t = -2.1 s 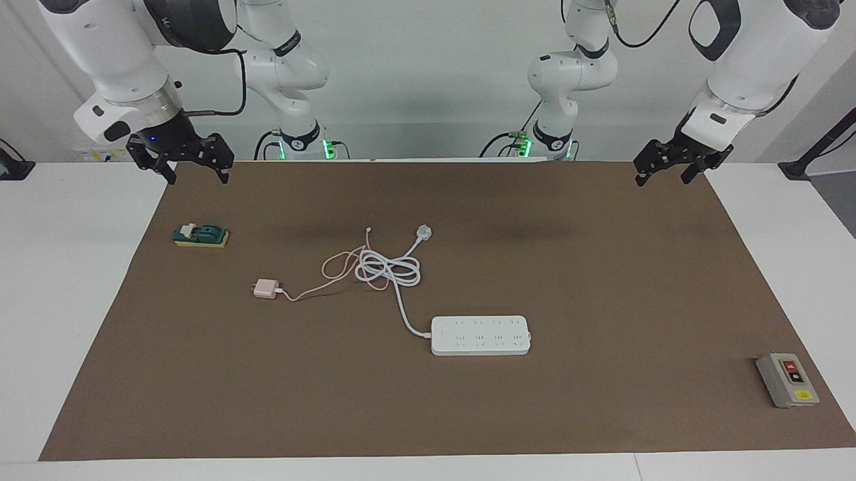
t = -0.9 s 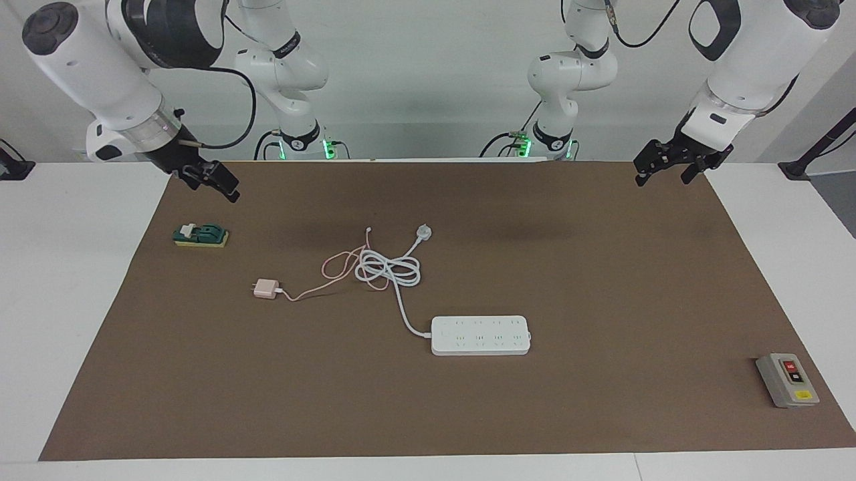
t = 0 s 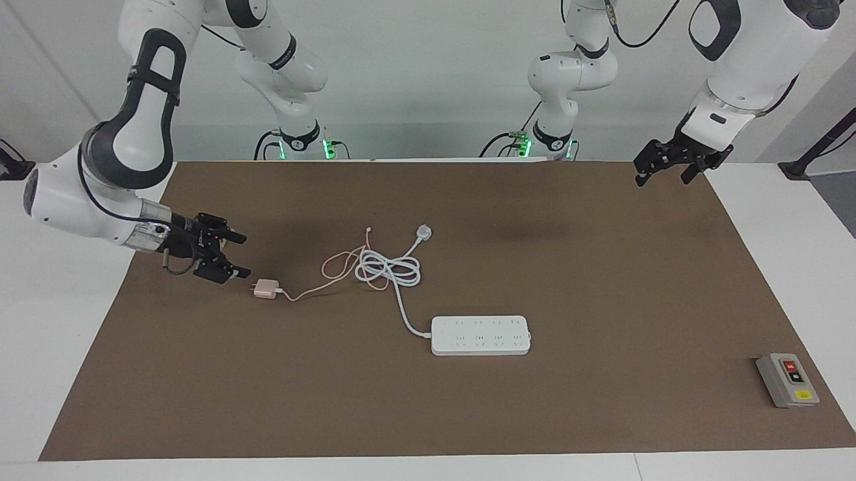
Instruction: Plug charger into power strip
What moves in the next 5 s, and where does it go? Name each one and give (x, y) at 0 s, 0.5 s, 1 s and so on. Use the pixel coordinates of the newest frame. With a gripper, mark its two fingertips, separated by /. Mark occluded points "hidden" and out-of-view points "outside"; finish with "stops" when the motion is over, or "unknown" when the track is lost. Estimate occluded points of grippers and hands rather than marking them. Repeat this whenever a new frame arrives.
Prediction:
pink charger: (266, 289) (266, 289) (266, 289) (266, 289) (266, 289) (269, 285) (275, 286) (304, 281) (367, 278) (438, 266) (478, 258)
robot's left gripper: (642, 182)/(684, 179) (642, 182)/(684, 179) (642, 182)/(684, 179) (655, 180)/(697, 178) (627, 170)/(653, 184) (593, 189)/(595, 211) (545, 233)/(540, 259) (523, 236)/(514, 259) stops
robot's right gripper: (245, 242)/(249, 273) (262, 267)/(261, 301) (274, 266)/(274, 299) (267, 267)/(267, 298) (266, 270)/(265, 301) (270, 279)/(269, 294) (275, 282)/(275, 298) (297, 275)/(298, 293) (366, 271)/(367, 290) (439, 258)/(441, 278) (471, 251)/(474, 270)

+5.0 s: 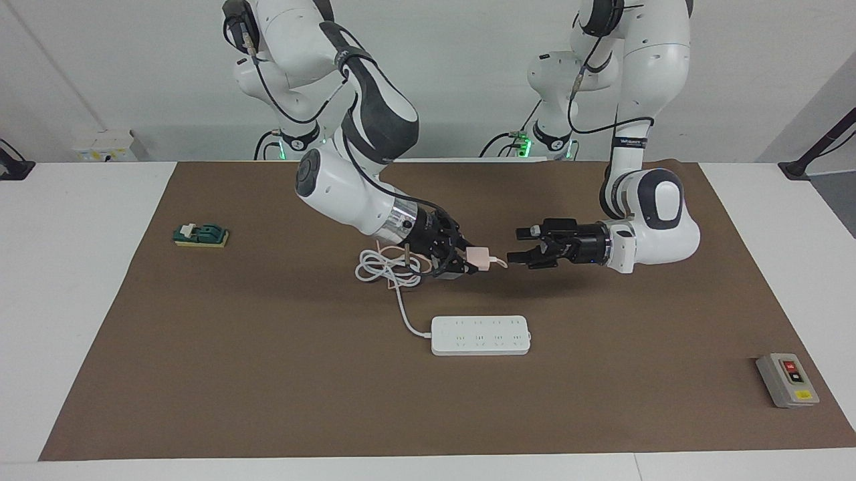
pink charger: (477, 258) (492, 253) (492, 253) (494, 250) (495, 249) (495, 249) (495, 249) (496, 249) (496, 250) (496, 250) (508, 266)
robot's left gripper: (520, 235)/(510, 257) (555, 242)/(543, 266) (545, 254)/(534, 276) (516, 254)/(509, 275) (503, 255)/(498, 275) (510, 245)/(503, 266) (510, 242)/(502, 264) (507, 241)/(499, 263) (499, 246)/(496, 257) (499, 247)/(496, 255) (510, 261)/(508, 269)
robot's right gripper: (470, 251)/(473, 270) (486, 245)/(489, 264) (486, 245)/(489, 264) (488, 242)/(491, 261) (489, 242)/(492, 261) (489, 241)/(492, 261) (489, 242)/(492, 261) (490, 241)/(493, 260) (489, 242)/(492, 261) (489, 238)/(493, 263) (472, 239)/(474, 278)

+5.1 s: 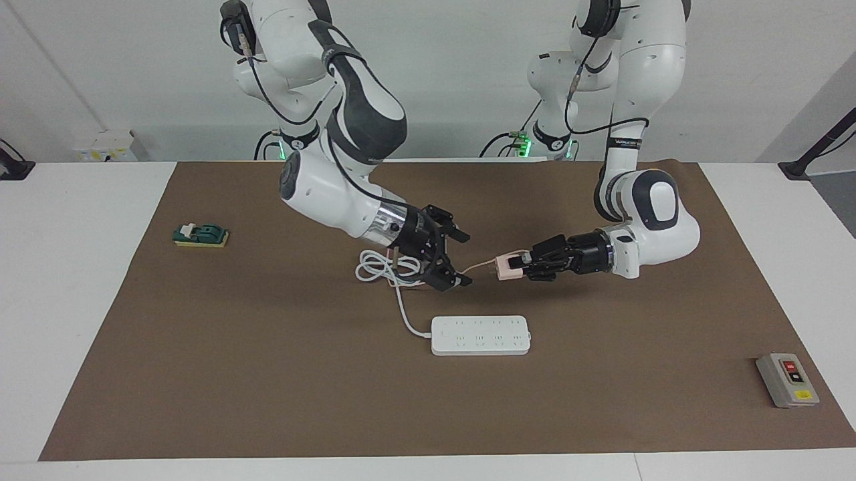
pink charger: (510, 267) (552, 280) (594, 270) (598, 254) (582, 244) (562, 231) (560, 251) (535, 287) (527, 318) stops
robot's left gripper: (513, 265)/(511, 272) (555, 277)/(559, 284) (594, 266)/(604, 270) (606, 256)/(618, 258) (581, 248)/(592, 247) (556, 232)/(567, 228) (561, 256)/(566, 247) (535, 292)/(536, 281) (529, 330)/(525, 317) stops
robot's right gripper: (466, 242)/(467, 281) (400, 254)/(392, 297) (355, 256)/(348, 295) (312, 259)/(323, 289) (248, 254)/(287, 262) (191, 217)/(241, 215) (179, 172)/(229, 171) (171, 170)/(220, 169) (170, 179)/(219, 179) stops

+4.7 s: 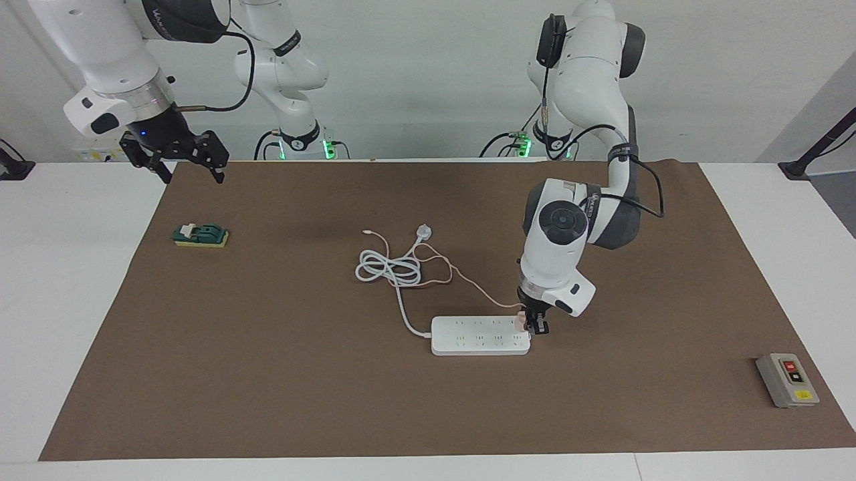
robot's left gripper: (529, 328)/(526, 315) (525, 326)/(522, 313) (522, 325)/(519, 312) (522, 323)/(520, 311) (523, 321)/(520, 309) (520, 322)/(518, 309) (520, 323)/(517, 311) (519, 324)/(517, 312) (519, 324)/(516, 312) (522, 328)/(518, 298) (554, 302)/(560, 269)

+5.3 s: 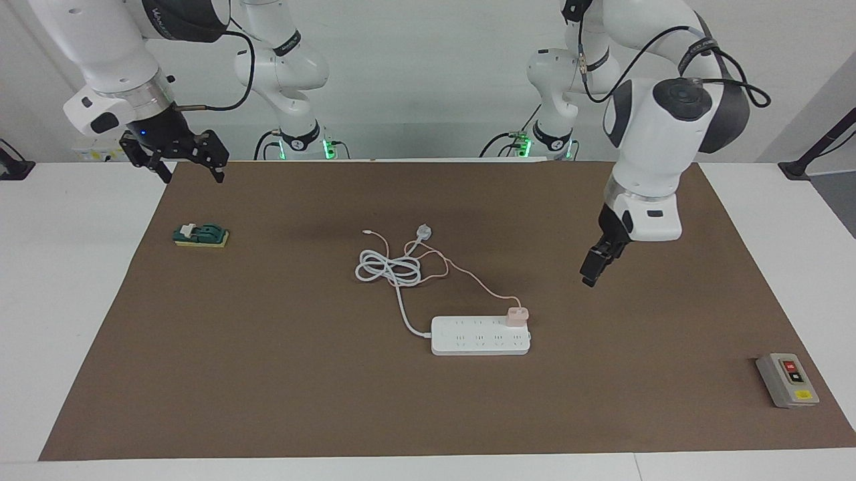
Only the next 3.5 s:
robot's left gripper: (591, 282)/(614, 256) (657, 242)/(696, 229) (667, 213)/(710, 205) (651, 177)/(692, 170) (636, 167)/(678, 162) (633, 171)/(675, 170) (625, 172)/(668, 171) (620, 171)/(662, 170)

